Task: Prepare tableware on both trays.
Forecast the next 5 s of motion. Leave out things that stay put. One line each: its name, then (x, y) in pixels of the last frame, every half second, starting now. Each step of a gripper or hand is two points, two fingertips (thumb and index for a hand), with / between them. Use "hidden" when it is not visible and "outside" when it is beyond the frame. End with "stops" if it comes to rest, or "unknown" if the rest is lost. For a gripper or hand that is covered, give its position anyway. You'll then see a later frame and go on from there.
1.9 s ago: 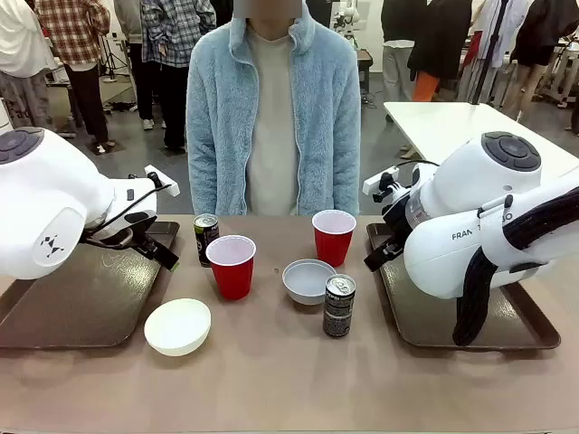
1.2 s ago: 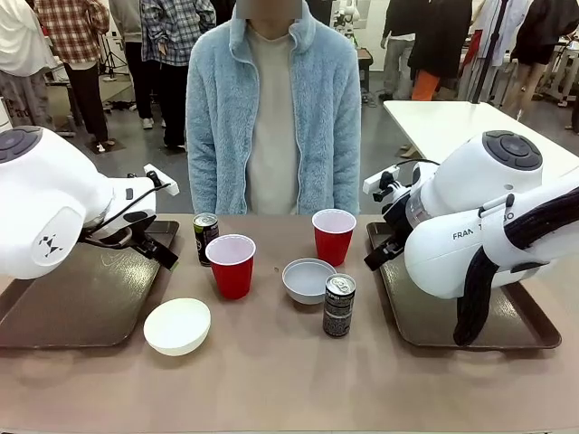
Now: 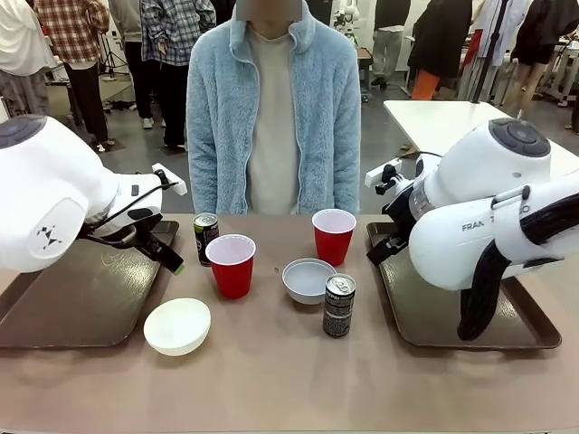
black soda can with green marking: (207, 240) (207, 240) (207, 240) (207, 240) (207, 240) (207, 240) (207, 240) (207, 240) (207, 239) (216, 199) (254, 133)
hand on the left: outside outside outside outside outside outside (222, 199)/(218, 207) (207, 175)/(196, 187) (223, 231)/(203, 244) (230, 186)/(215, 206) (249, 122)/(270, 138)
robot's left gripper: (175, 271)/(147, 250) (145, 290)/(119, 267) (130, 296)/(102, 272) (130, 282)/(105, 268) (89, 239)/(84, 258) (38, 237)/(33, 264) (35, 245)/(28, 271) stops
robot's right gripper: (404, 240)/(374, 260) (448, 245)/(410, 266) (473, 283)/(433, 306) (469, 278)/(431, 288) (516, 272)/(501, 246) (550, 289)/(539, 258) (562, 293)/(550, 260) (563, 293)/(550, 261) (563, 292)/(549, 260) (524, 228)/(479, 205) (413, 216)/(361, 211)

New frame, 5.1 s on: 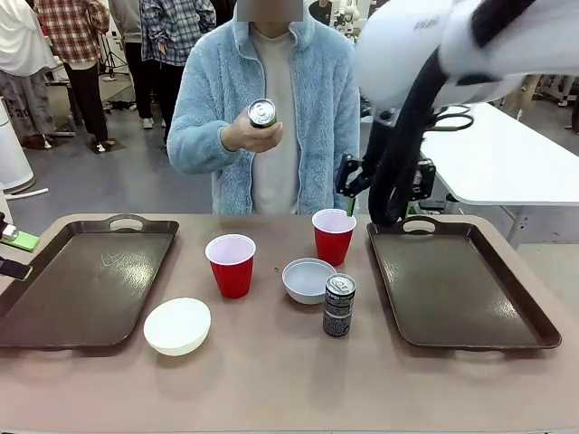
black soda can with green marking: (261, 120) (175, 165) (81, 217) (77, 225) stops
gray bowl: (309, 281) (309, 281) (309, 281) (309, 281) (310, 281) (311, 279) (315, 272) (314, 260) (360, 211) (466, 201) (484, 220)
red plastic cup: (334, 237) (334, 237) (334, 237) (334, 237) (334, 237) (334, 237) (334, 237) (334, 237) (334, 237) (330, 238) (390, 229)
hand on the left: (252, 109)/(280, 125) (193, 150)/(176, 166) (87, 216)/(62, 212) (91, 218)/(70, 201) outside outside outside outside outside outside outside
hand on the right: outside outside outside outside outside outside outside outside (327, 193)/(337, 203) (316, 233)/(346, 246) (365, 231)/(409, 233)
robot's right gripper: (403, 217)/(353, 213) (394, 216)/(347, 213) (383, 225)/(337, 222) (366, 261)/(325, 261) (360, 272)/(328, 273) (344, 277)/(337, 278) (341, 274)/(337, 274) (342, 261)/(340, 261) (399, 209)/(396, 209) (500, 203)/(498, 203) (497, 221)/(494, 221)

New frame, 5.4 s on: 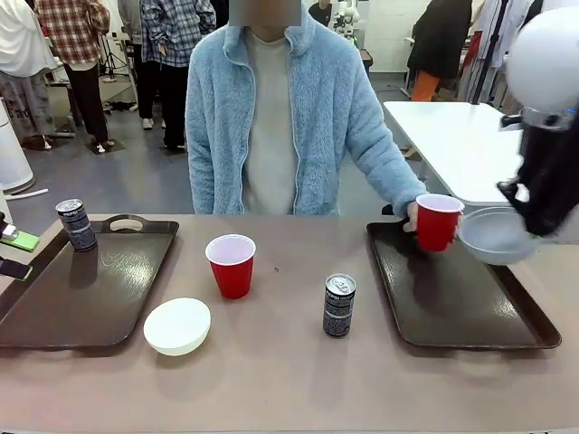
gray bowl: (498, 236) (507, 250) (468, 248) (431, 260) (428, 270) (426, 282) stops
red plastic cup: (438, 222) (441, 231) stops
red plastic cup: (231, 266) (231, 266) (231, 266) (231, 266) (231, 266) (231, 266) (231, 266) (231, 266) (231, 266) (232, 266) (242, 200)
hand on the left: outside outside outside outside outside outside outside (202, 213)/(193, 220) (221, 214)/(199, 238) (239, 248)/(213, 275) (238, 193)/(240, 218)
hand on the right: (405, 229)/(459, 223) (417, 217)/(456, 213) outside outside outside outside outside outside outside outside outside
robot's right gripper: (528, 232)/(525, 232) (569, 254)/(566, 255) (512, 249)/(509, 249) (460, 267)/(458, 266) (458, 279)/(456, 279) (466, 292)/(441, 286) (475, 283)/(434, 274) (502, 257)/(449, 250) (509, 250)/(455, 244) stops

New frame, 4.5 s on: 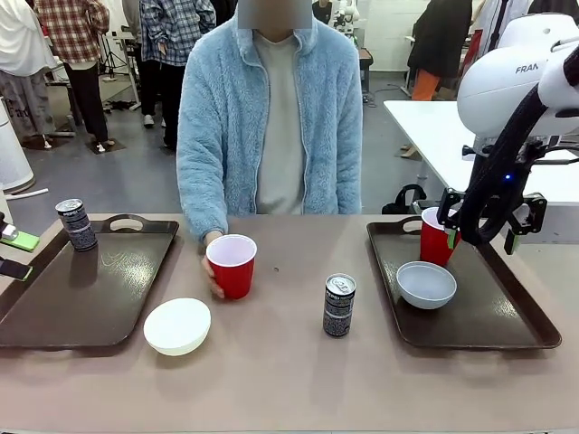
red plastic cup: (232, 266) (242, 200) (253, 135) (263, 102) (259, 118) (170, 195) (92, 253) (61, 265) (54, 268) stops
hand on the left: (239, 248)/(213, 275) (238, 193)/(240, 218) (237, 139)/(267, 161) (255, 120)/(280, 130) (250, 133)/(273, 145) (181, 202)/(174, 199) (124, 248)/(96, 234) (105, 242)/(82, 228) (188, 222)/(178, 224) outside outside
robot's left gripper: (35, 246)/(27, 272) (35, 246)/(27, 272) (47, 230)/(20, 253) (90, 240)/(45, 248) (145, 246)/(99, 247) (143, 259)/(99, 249) (87, 295)/(44, 274) (99, 287)/(57, 271) (142, 291)/(102, 279) (171, 297)/(130, 288) (165, 315)/(137, 308)
robot's right gripper: (507, 252)/(453, 246) (507, 252)/(453, 246) (534, 235)/(484, 217) outside outside outside stops

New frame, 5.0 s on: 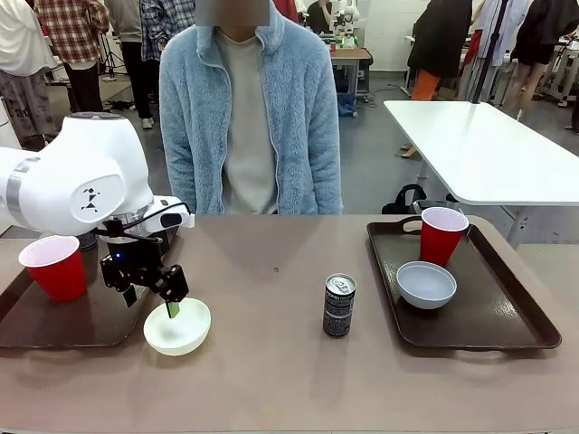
white bowl: (177, 326) (177, 326) (175, 325) (174, 318) (151, 291) (109, 278) (90, 280) (98, 289) (101, 302) (101, 308) (101, 308)
black soda can: (338, 306) (338, 306) (338, 306) (338, 306) (338, 306) (338, 303) (427, 235) (482, 273) (493, 280) stops
hand on the right: outside outside outside (327, 201)/(333, 211) (318, 286)/(357, 306) (320, 291)/(347, 305) (406, 226)/(445, 231) (465, 267)/(502, 272) (454, 195)/(472, 201) outside outside
robot's left gripper: (165, 315)/(137, 308) (158, 322)/(142, 317) (152, 321)/(149, 320) (152, 312)/(150, 312) (128, 284)/(127, 283) (84, 271)/(82, 271) (64, 278)/(62, 278) (72, 284)/(70, 284) (76, 305)/(70, 305) (79, 299)/(62, 299) (70, 276)/(34, 274)

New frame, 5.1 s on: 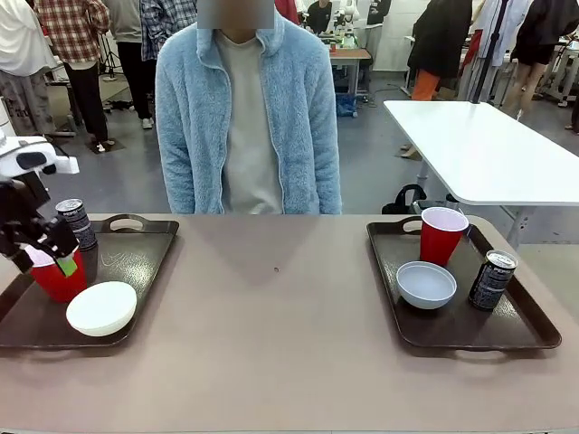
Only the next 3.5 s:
robot's left gripper: (68, 269)/(26, 266) (56, 241)/(9, 236) (56, 245)/(9, 240) (56, 244)/(10, 240) (8, 178)/outside outside outside outside

